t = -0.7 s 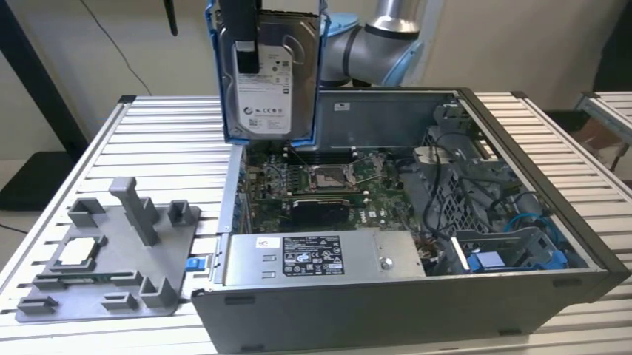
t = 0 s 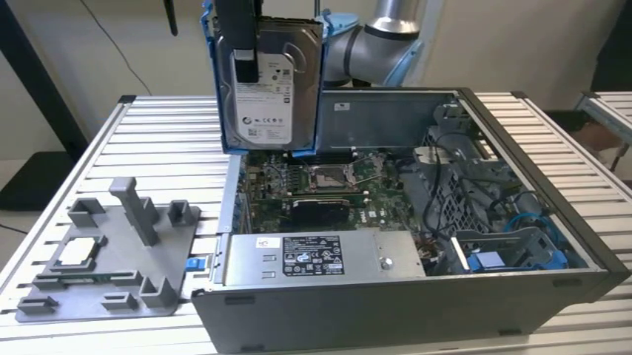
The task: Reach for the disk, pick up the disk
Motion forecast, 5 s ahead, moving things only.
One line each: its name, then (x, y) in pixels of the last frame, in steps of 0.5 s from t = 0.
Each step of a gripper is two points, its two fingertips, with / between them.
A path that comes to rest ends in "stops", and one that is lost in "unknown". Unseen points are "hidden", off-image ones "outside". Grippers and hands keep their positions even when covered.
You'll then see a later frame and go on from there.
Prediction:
hard disk in blue caddy: (268, 87) (273, 94) (279, 100) (289, 105) (299, 111) (309, 116) (334, 120) (359, 122) (383, 124) (404, 127) (421, 132)
gripper: (280, 93)/(280, 93) (286, 102)/(286, 102) (294, 110)/(294, 110) (303, 118)/(303, 118) (313, 123)/(313, 123) (328, 127)/(328, 127) (349, 129)/(349, 129) (372, 130)/(372, 130) (394, 133)/(394, 133) (412, 135)/(412, 135) (427, 140)/(427, 140)

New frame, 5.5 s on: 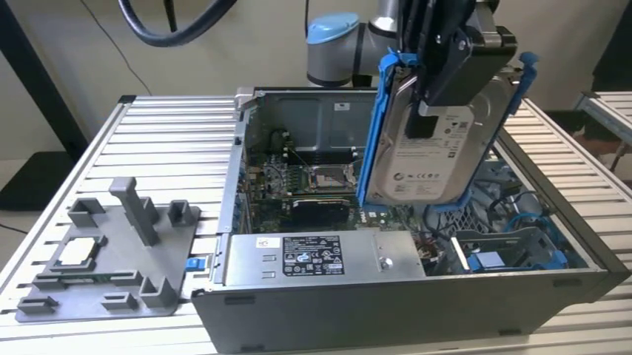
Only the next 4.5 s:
hard disk in blue caddy: (437, 136) (459, 139) (480, 142) (502, 145) (523, 148) (544, 151) (564, 154) (581, 154) stops
gripper: (442, 145)/(442, 145) (458, 150)/(458, 150) (479, 152)/(479, 152) (501, 154)/(501, 154) (525, 155)/(525, 155) (548, 156)/(548, 156) (571, 157)/(571, 157) (590, 157)/(590, 157) stops

